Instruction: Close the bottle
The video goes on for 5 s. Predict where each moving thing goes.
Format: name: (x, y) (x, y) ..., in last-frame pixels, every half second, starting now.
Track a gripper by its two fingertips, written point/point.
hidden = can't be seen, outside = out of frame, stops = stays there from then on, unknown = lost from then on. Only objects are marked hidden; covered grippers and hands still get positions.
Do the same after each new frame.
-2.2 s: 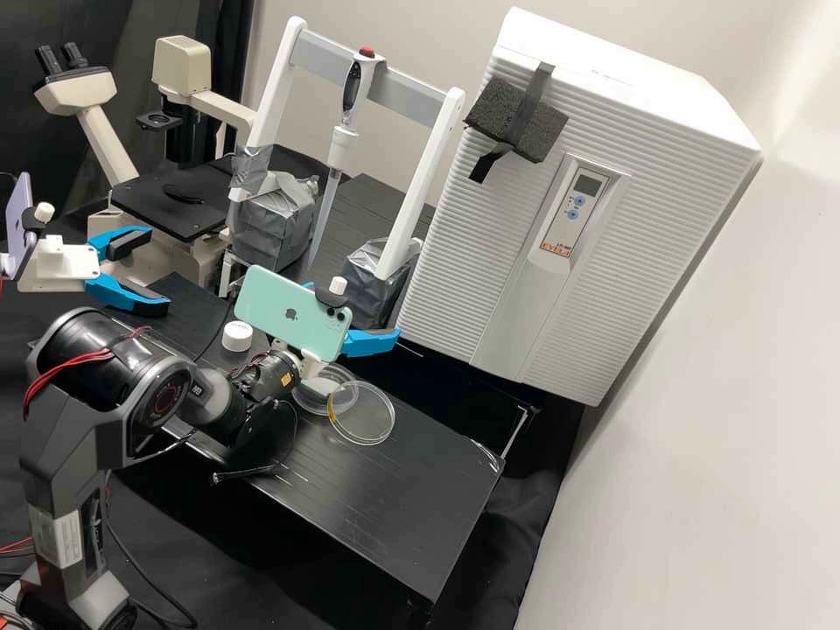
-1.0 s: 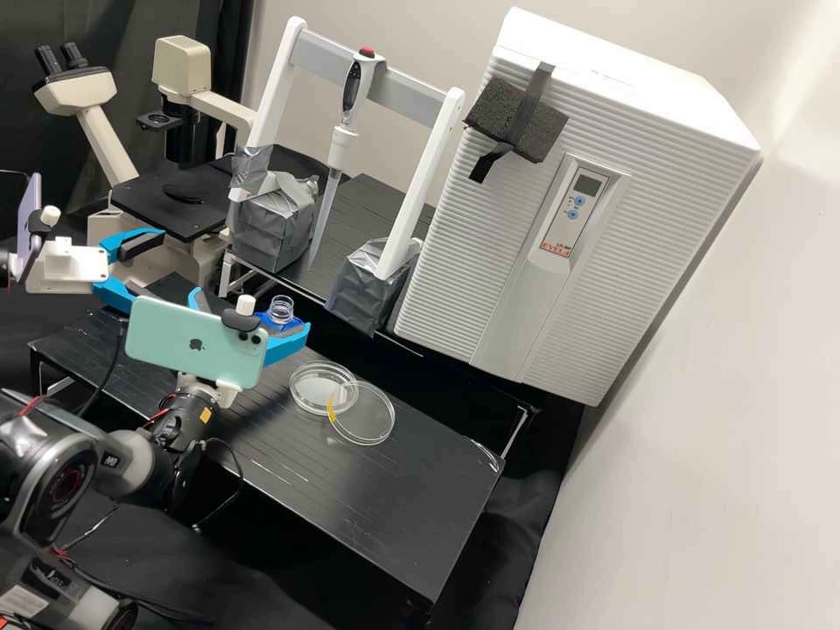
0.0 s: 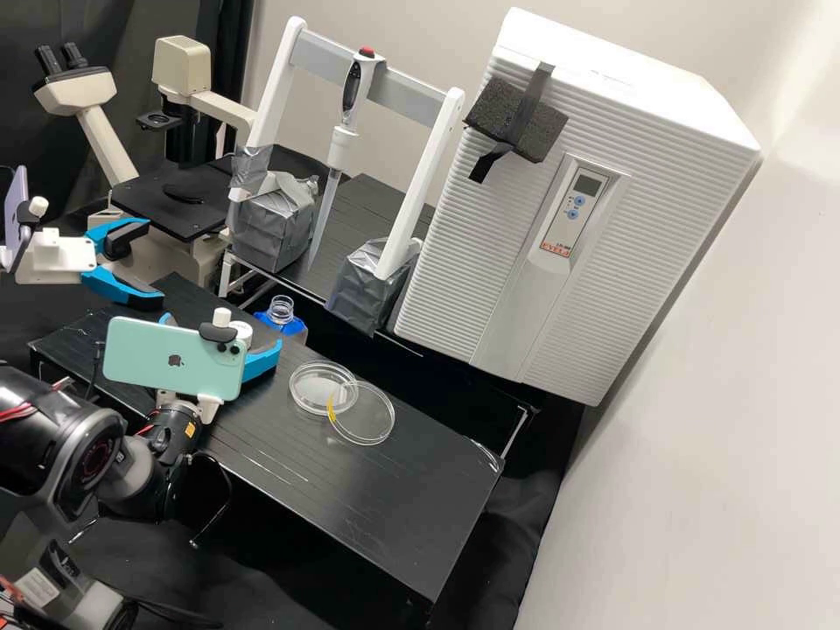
white bottle cap: (238, 336) (238, 336) (238, 336) (238, 336) (239, 335) (242, 334) (245, 333) (270, 309) (284, 297) (283, 293) (280, 292)
robot's right gripper: (285, 348)/(160, 319) (251, 334)/(219, 325) (258, 332)/(226, 324) (263, 334)/(230, 325) (263, 334)/(231, 325) (263, 333)/(231, 324) (269, 323)/(237, 314) (294, 298)/(263, 290) (303, 290)/(273, 281) (301, 288)/(271, 280) (294, 286)/(264, 279)

